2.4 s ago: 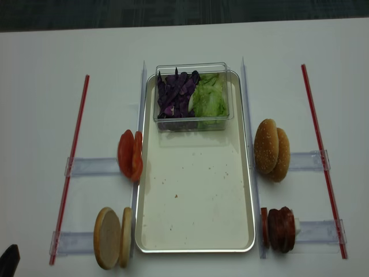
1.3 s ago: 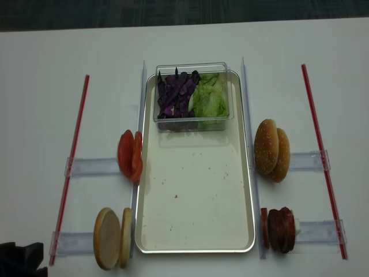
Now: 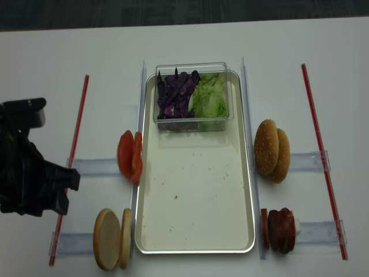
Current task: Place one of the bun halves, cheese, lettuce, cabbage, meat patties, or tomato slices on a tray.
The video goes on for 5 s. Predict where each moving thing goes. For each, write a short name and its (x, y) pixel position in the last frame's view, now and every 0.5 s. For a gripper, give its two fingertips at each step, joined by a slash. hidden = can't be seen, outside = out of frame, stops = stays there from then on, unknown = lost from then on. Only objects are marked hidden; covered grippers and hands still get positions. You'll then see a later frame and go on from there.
black robot gripper: (40, 216)/(65, 214) (53, 217)/(79, 216) (74, 228)/(100, 225) (98, 223)/(124, 221) (108, 222)/(134, 221) (110, 225)/(136, 226) (113, 230)/(138, 231) (116, 232)/(136, 233) (120, 233)/(132, 233) stops

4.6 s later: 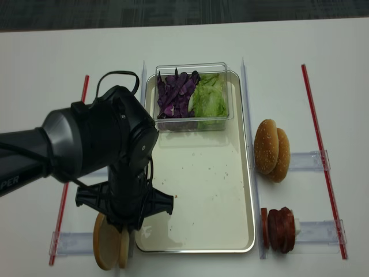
thin plain bun half: (124, 238) (124, 238) (125, 232) (138, 217) (152, 201) (169, 200) (186, 199) (203, 198) (205, 199) (206, 201) (207, 203)
black robot gripper: (120, 233)/(130, 233) (119, 233)/(130, 233) (121, 226)/(130, 227) (133, 211)/(142, 211) (145, 195)/(155, 194) (161, 193)/(170, 194) (178, 192)/(186, 194) (194, 190)/(201, 193) (196, 192)/(202, 195) (196, 194)/(202, 198) (195, 196)/(202, 199)

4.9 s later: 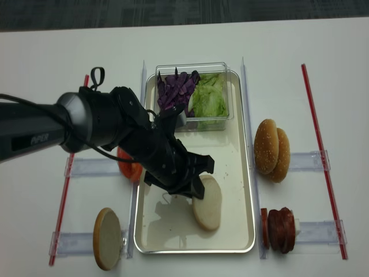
black robot gripper: (196, 196)/(202, 199) (191, 196)/(198, 200) (186, 197)/(197, 197) (177, 181)/(189, 183) (158, 165)/(171, 166) (125, 160)/(138, 161) (96, 162)/(109, 163) (60, 157)/(75, 158) (31, 158)/(49, 158) (29, 177)/(48, 177) (7, 221)/(24, 222)

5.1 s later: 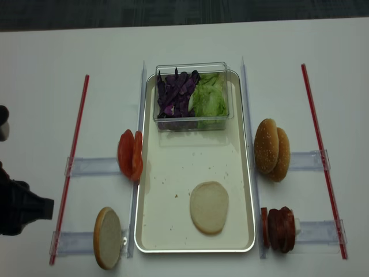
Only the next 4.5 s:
black robot gripper: (0, 233)/(17, 234) (8, 232)/(26, 235) (12, 245)/(19, 245) (11, 247)/(16, 246) (8, 246)/(13, 246) (6, 246)/(10, 246) stops

